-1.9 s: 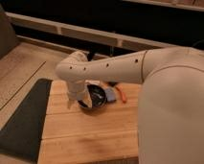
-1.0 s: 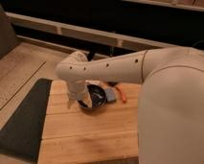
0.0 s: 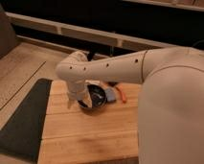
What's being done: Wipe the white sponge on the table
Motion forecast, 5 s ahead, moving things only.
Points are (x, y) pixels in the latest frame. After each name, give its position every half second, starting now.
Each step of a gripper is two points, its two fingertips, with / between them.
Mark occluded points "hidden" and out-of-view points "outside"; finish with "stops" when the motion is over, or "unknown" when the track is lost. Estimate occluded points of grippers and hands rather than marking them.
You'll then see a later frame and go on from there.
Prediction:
robot's right gripper: (72, 108)/(91, 106) (73, 99)/(93, 95) (74, 80)/(92, 71) (90, 84)/(108, 77) (101, 85)/(117, 77) (101, 84)/(115, 75) (108, 87)/(123, 79) (110, 92)/(123, 86) (110, 94)/(123, 89) (108, 96)/(121, 91) (108, 97)/(119, 92)

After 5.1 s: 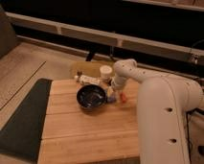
blue-gray sponge: (110, 95) (111, 96) (110, 96) (110, 99) (116, 100) (113, 97) (107, 96) (113, 100) (117, 100) (110, 97) (108, 98)
robot's right gripper: (109, 97)/(118, 93) (112, 96)/(114, 95) (111, 95)/(113, 94) (111, 98)/(113, 97) (119, 100)/(122, 99) (116, 96)/(118, 95) (108, 95)/(110, 94) (117, 101)/(120, 100) (121, 99)/(123, 98) (112, 96)/(114, 95) (110, 98)/(113, 96)

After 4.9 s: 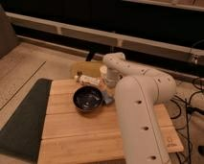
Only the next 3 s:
blue-gray sponge: (107, 97) (113, 99) (115, 95) (106, 95) stops
robot's right gripper: (110, 97)/(112, 96) (118, 99)/(120, 97) (118, 94)/(120, 92) (108, 94)/(111, 93) (108, 94)/(111, 93) (108, 94)/(111, 93) (105, 96)/(113, 91)

